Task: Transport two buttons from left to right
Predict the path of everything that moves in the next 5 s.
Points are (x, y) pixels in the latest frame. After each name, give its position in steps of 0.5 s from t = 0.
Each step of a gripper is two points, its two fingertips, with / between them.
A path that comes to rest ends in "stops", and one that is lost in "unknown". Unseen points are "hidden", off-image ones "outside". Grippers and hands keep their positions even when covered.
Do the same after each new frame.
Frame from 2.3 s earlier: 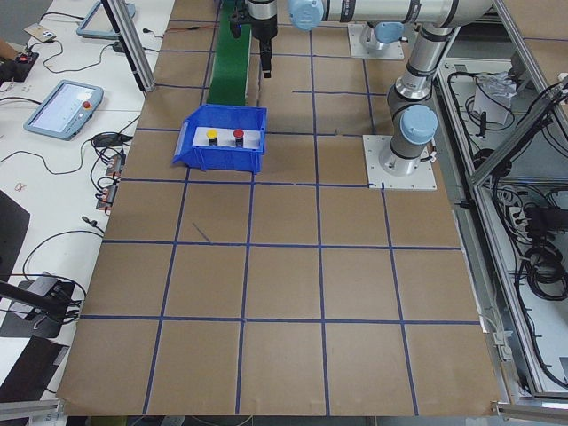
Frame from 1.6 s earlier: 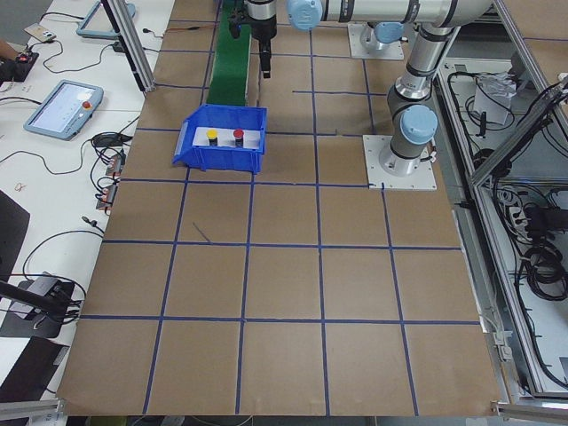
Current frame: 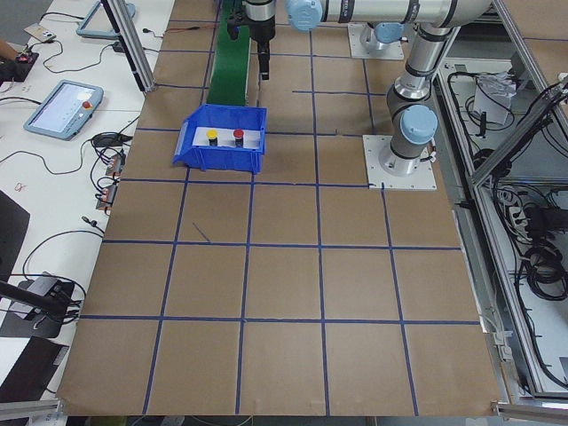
robot's left gripper: (266, 81)/(265, 63) (245, 101)/(246, 83) (242, 111)/(243, 92) (241, 112)/(242, 94) (239, 114)/(240, 96) (234, 118)/(236, 99) (232, 127)/(234, 109) (234, 135)/(236, 116) (235, 140)/(237, 122) (236, 143)/(238, 127) (235, 140)/(236, 132)

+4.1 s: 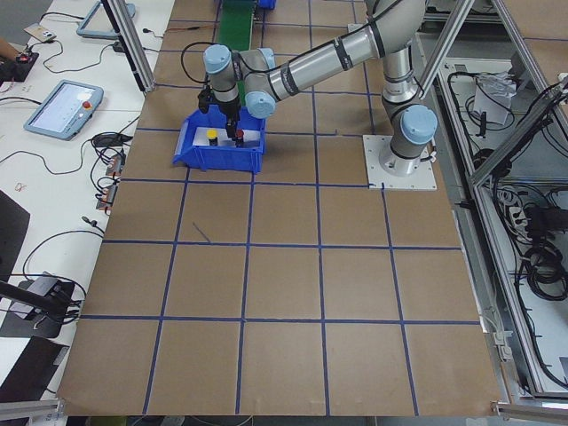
red push button: (239, 138) (237, 135) (235, 131) (232, 123) (227, 95) (226, 92) stops
robot's left gripper: (236, 141)/(238, 123) (236, 143)/(238, 128) (234, 139)/(235, 131) (229, 127)/(230, 120) (225, 99)/(225, 92) (224, 84)/(226, 77) (224, 82)/(225, 75) (222, 91)/(223, 84) (221, 91)/(223, 81) (218, 87)/(221, 71) (208, 106)/(212, 90)

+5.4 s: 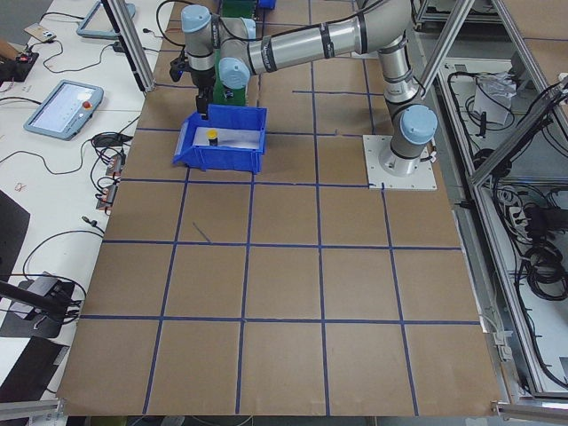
red push button: (227, 87) hidden hidden hidden hidden hidden (229, 72) hidden hidden hidden hidden
yellow push button: (212, 138) (212, 138) (212, 138) (212, 138) (212, 124) (211, 108) (221, 89) (227, 83) stops
robot's left gripper: (206, 124)/(210, 107) (212, 139)/(215, 120) (213, 144)/(215, 126) (214, 144)/(215, 130) (210, 139)/(211, 131) (212, 114)/(211, 105) (224, 83)/(223, 74) (225, 86)/(224, 78) (228, 94)/(227, 86) (228, 94)/(227, 81) (232, 84)/(230, 66)

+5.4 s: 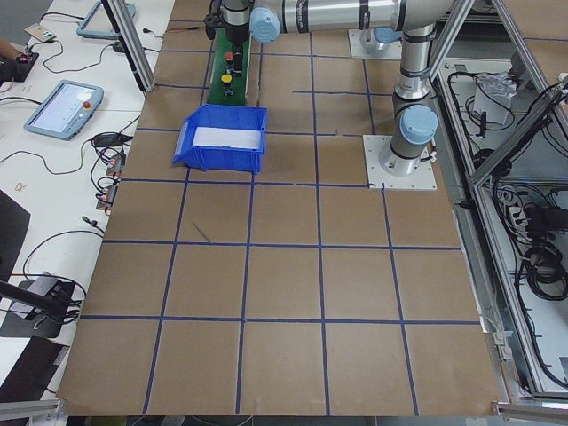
red push button: (230, 63) (230, 61) (230, 59) (231, 57) (231, 55) (231, 53) (231, 51) (232, 49) (232, 47) stops
yellow push button: (227, 85) (228, 83) (228, 81) (228, 79) (228, 76) (228, 74) (229, 72) (229, 70) (229, 68) stops
robot's left gripper: (238, 78)/(237, 61) (254, 75)/(251, 58) (261, 72)/(260, 55) (262, 77)/(261, 60) stops

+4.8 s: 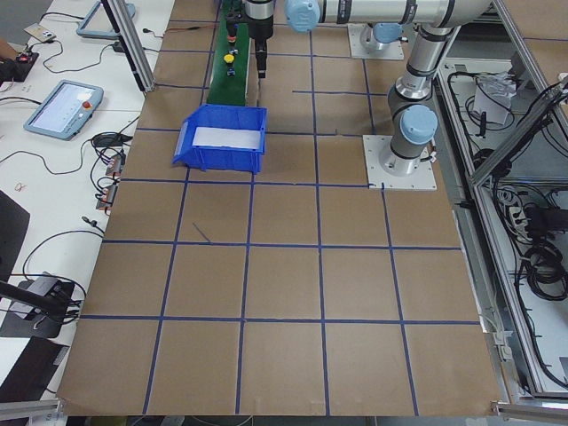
yellow push button: (230, 65) (230, 63) (230, 61) (230, 59) (230, 57) (231, 55) (231, 53) (231, 51) (232, 49) stops

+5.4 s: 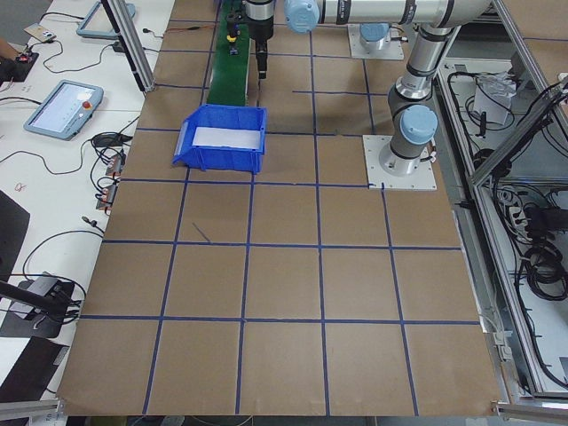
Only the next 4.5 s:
yellow push button: (233, 44) (233, 43) (233, 41) (233, 39) (233, 37) (233, 35) (234, 34) (234, 32) stops
robot's right gripper: (252, 2)/outside (251, 5)/(233, 2) (251, 6)/(233, 3) (250, 7)/(232, 4) (249, 10)/(232, 8) (249, 11)/(231, 10) (246, 11)/(228, 11) (243, 10)/(226, 11) (242, 12)/(224, 14) (242, 15)/(226, 17)

